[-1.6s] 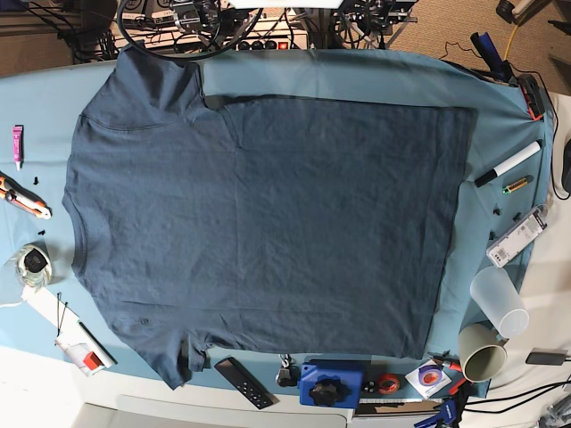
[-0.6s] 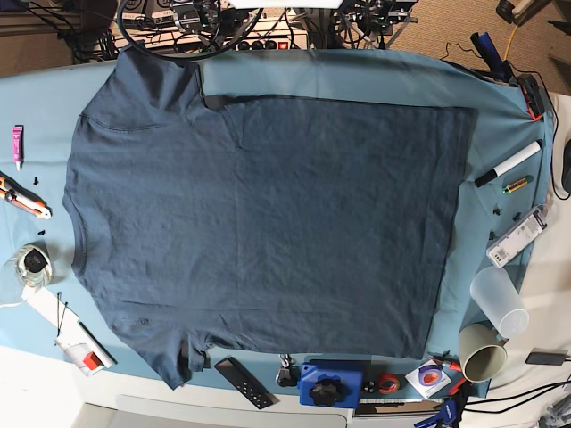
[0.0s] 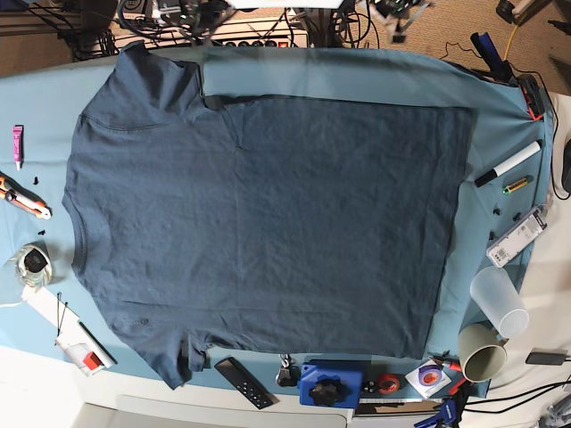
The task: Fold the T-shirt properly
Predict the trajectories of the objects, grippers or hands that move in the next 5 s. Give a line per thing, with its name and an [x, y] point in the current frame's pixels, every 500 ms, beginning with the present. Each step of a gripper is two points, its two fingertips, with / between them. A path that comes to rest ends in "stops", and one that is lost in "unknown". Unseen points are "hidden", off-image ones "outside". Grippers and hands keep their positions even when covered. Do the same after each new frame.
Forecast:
robot's left gripper: [385, 17]/[384, 17] outside outside [422, 28]/[421, 28] [423, 37]/[422, 37] [423, 37]/[422, 37] [424, 44]/[423, 44] [423, 45]/[422, 45] [439, 101]/[420, 97] [478, 147]/[461, 148] [473, 126]/[462, 131]
robot's right gripper: [220, 13]/[220, 13] outside outside [115, 51]/[115, 52] [105, 56]/[79, 65] [116, 51]/[94, 55] [155, 44]/[138, 47] [156, 57]/[139, 60] [154, 66]/[138, 68] [156, 59]/[139, 62] [156, 58]/[140, 61]

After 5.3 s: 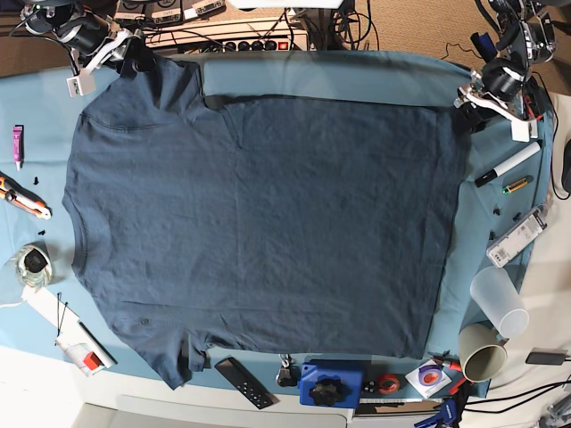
dark blue T-shirt: [256, 220] [255, 220] [259, 213] [264, 198] [265, 188] [266, 189] [268, 209] [262, 204] [255, 193] stops
robot's left gripper: [469, 130]/[458, 134] [453, 125]/[452, 126] [472, 131]/[471, 131] [480, 96]/[479, 96] [508, 82]/[506, 83] [495, 104]/[494, 104] [515, 152]/[514, 152] [505, 159]/[504, 159] [503, 124]/[502, 124] [478, 127]/[465, 126] [445, 114]/[428, 113]
robot's right gripper: [157, 58]/[140, 61] [153, 59]/[143, 61] [135, 74]/[134, 75] [111, 52]/[110, 52] [99, 41]/[98, 41] [89, 70]/[88, 70] [113, 104]/[112, 104] [108, 115]/[106, 115] [79, 73]/[77, 73] stops

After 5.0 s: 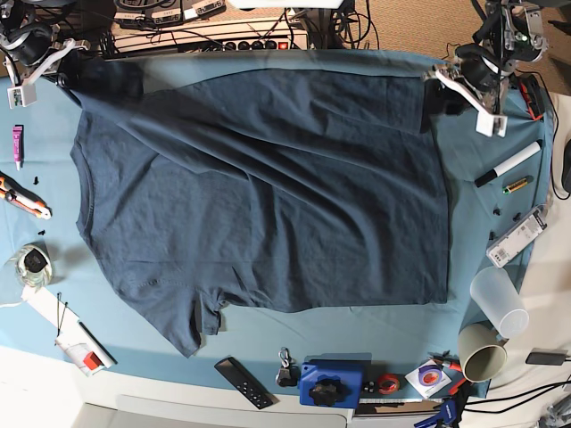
dark blue T-shirt: [255, 193] [255, 193] [258, 188] [260, 183] [265, 178] [266, 193] [266, 205] [266, 217] [265, 221] [263, 227] [263, 228]
robot's left gripper: [445, 114]/[428, 113] [415, 97]/[402, 97] [410, 95]/[409, 95] [468, 75]/[467, 75] [496, 73]/[495, 73] [477, 111]/[476, 111] [497, 150]/[496, 150] [482, 192]/[480, 192] [475, 210]/[474, 210] [473, 231]/[472, 231] [473, 235]/[472, 235]
robot's right gripper: [79, 74]/[77, 74] [79, 74]/[77, 74] [78, 81]/[77, 81] [90, 74]/[89, 75] [100, 64]/[98, 64] [95, 86]/[94, 87] [107, 136]/[106, 137] [100, 164]/[98, 164] [116, 199]/[115, 199] [116, 210]/[115, 210] [115, 214]/[114, 214]

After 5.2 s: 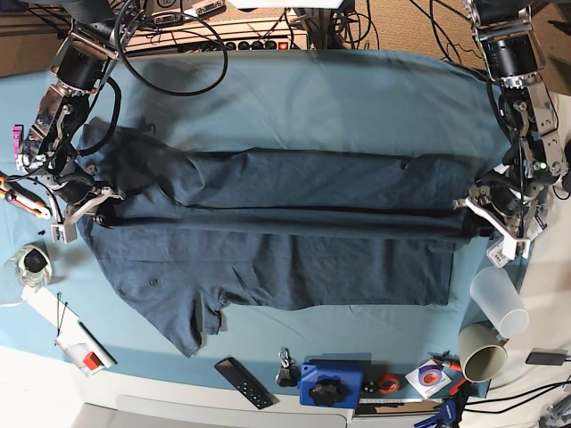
robot's left gripper: [480, 238]/[467, 238] [477, 250]/[463, 250] [545, 214]/[531, 213] [561, 168]/[546, 165] [547, 162]/[531, 161] [548, 168]/[533, 166] [487, 173]/[468, 167] [460, 179]/[445, 181] [454, 181]/[446, 183] [471, 182]/[456, 183] [479, 168]/[464, 171]
robot's right gripper: [115, 214]/[113, 214] [105, 231]/[97, 231] [58, 210]/[52, 208] [67, 143]/[51, 138] [99, 137]/[83, 131] [111, 156]/[102, 148] [113, 153]/[104, 145] [105, 146]/[95, 139] stops

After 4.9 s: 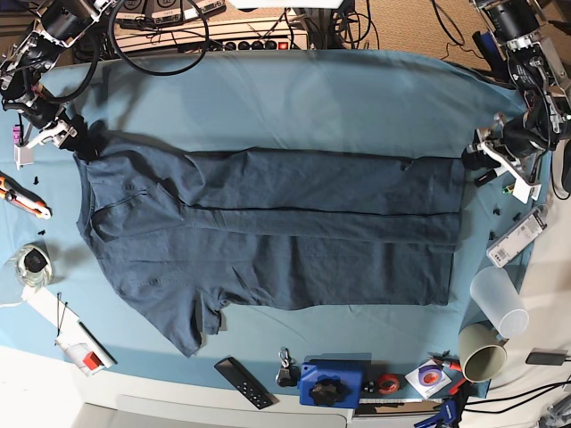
dark blue T-shirt: [261, 229] [261, 229] [261, 228] [265, 224] [271, 198] [270, 180] [270, 177] [269, 168] [270, 165] stops
white marker with black cap: [509, 163] [509, 163] [509, 163] [509, 163] [510, 161] [512, 151] [513, 147] [513, 145] [514, 143] stops
robot's left gripper: [482, 166]/[466, 168] [457, 173]/[444, 177] [452, 178]/[451, 179] [465, 165]/[463, 165] [480, 137]/[478, 137] [480, 116]/[478, 117] [479, 110]/[478, 110] [481, 104]/[479, 104] [491, 103]/[486, 103] [503, 130]/[486, 129] [516, 169]/[496, 166]
robot's right gripper: [102, 145]/[92, 138] [102, 145]/[92, 138] [98, 144]/[96, 143] [91, 142]/[89, 141] [90, 117]/[88, 116] [85, 99]/[83, 99] [86, 95]/[85, 95] [86, 82]/[84, 82] [86, 83]/[84, 82] [61, 115]/[55, 114] [46, 160]/[40, 158]

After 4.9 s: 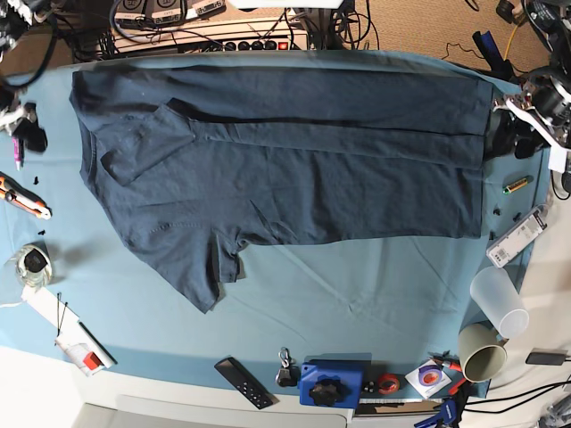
dark blue T-shirt: [270, 161] [270, 161] [270, 161] [270, 161] [270, 160] [270, 157] [270, 150] stops
robot's left gripper: [517, 160]/[498, 157] [470, 184]/[449, 176] [469, 188]/[447, 182] [462, 188]/[441, 182] [462, 188]/[441, 182] [462, 188]/[441, 182] [462, 188]/[441, 182] [463, 187]/[441, 182] [463, 188]/[441, 182] [463, 190]/[442, 184] [474, 232]/[453, 228]
robot's right gripper: [49, 144]/[43, 143] [77, 226]/[69, 226] [121, 256]/[113, 256] [147, 241]/[139, 240] [133, 213]/[132, 213] [129, 183]/[128, 183] [109, 165]/[108, 165] [88, 217]/[78, 217] [119, 225]/[109, 225] [157, 228]/[147, 228] [157, 223]/[147, 223]

